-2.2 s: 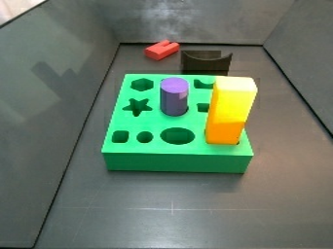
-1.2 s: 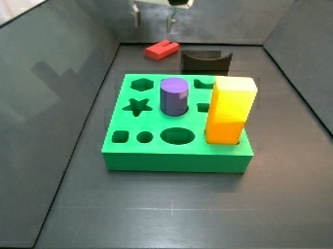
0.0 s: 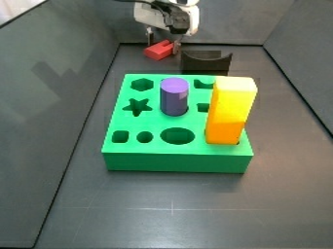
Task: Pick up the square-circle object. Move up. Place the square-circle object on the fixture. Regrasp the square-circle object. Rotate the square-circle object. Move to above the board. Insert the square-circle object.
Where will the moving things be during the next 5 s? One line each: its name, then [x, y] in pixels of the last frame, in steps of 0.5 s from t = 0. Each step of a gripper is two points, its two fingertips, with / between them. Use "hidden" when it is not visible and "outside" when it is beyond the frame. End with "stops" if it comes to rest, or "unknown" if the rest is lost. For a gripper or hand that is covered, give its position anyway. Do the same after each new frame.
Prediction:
red two-pronged square-circle block: [161, 50] [161, 50] [161, 51] [160, 49] [160, 41] [160, 26] [159, 9] hidden hidden hidden hidden
gripper: [175, 53]/[153, 46] [171, 53]/[158, 49] [169, 53]/[159, 50] [167, 53]/[158, 50] [168, 42]/[158, 39] [169, 30]/[159, 28] [169, 13]/[158, 12] outside outside outside outside

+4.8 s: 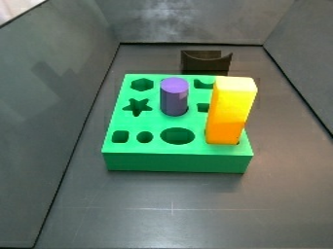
red two-pronged square-circle block: hidden [217, 1] [212, 6] [208, 11] [205, 35] [206, 54] [207, 57] stops
gripper: outside [223, 3]/[207, 4] [216, 3]/[201, 3] [214, 13]/[199, 12] [211, 42]/[197, 42] [211, 60]/[198, 60] [220, 61]/[191, 60] [225, 40]/[194, 40] [230, 21]/[196, 19] [238, 1]/outside [238, 3]/outside

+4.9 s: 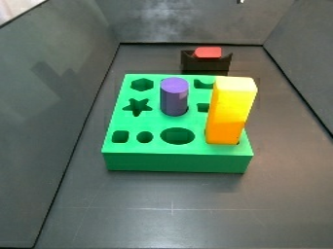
red two-pronged square-circle block: [207, 57] [207, 57] [207, 57] [207, 57] [207, 57] [207, 57] [207, 57] [205, 56] [194, 44] [174, 20] [157, 1]
gripper: [239, 3]/outside [237, 2]/outside outside outside outside [225, 20]/[192, 19] [221, 44]/[190, 43] [213, 57]/[196, 57] [202, 45]/[188, 44] [183, 16]/[168, 16] outside

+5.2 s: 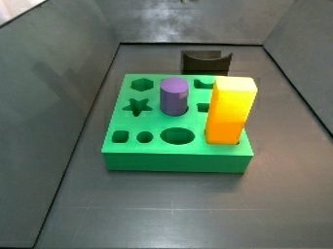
red two-pronged square-circle block: hidden hidden [154, 1] [148, 1] [147, 1] [146, 1] [145, 1] [145, 1] [145, 1] [145, 2] [144, 11]

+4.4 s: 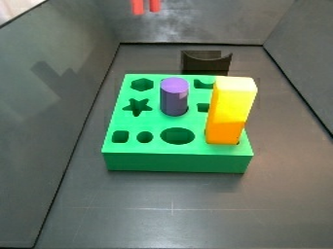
red two-pronged square-circle block: [145, 1] [145, 9] [144, 18] [144, 29] [145, 46] [146, 56] stops
gripper: outside outside [137, 4]/[153, 4] [138, 28]/[154, 28] [140, 46]/[154, 46] [141, 54]/[155, 55] [132, 44]/[164, 44] [129, 26]/[163, 25] [130, 30]/[162, 25] [133, 31]/[159, 24] [137, 33]/[154, 23]

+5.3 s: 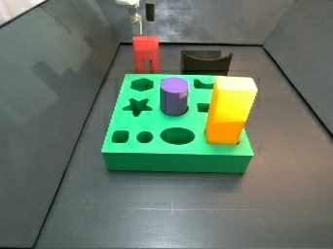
red two-pronged square-circle block: [146, 56] [146, 56] [146, 56] [146, 56] [146, 56] [146, 56] [146, 56] [146, 56] [146, 45] [148, 24] [150, 1]
gripper: [141, 33]/[151, 22] [147, 33]/[145, 22] [154, 33]/[140, 23] [158, 32]/[135, 24] [162, 30]/[131, 25] [163, 28]/[129, 27] [162, 39]/[129, 38] [162, 56]/[131, 55] [156, 47]/[141, 46] [158, 24]/[143, 23] outside

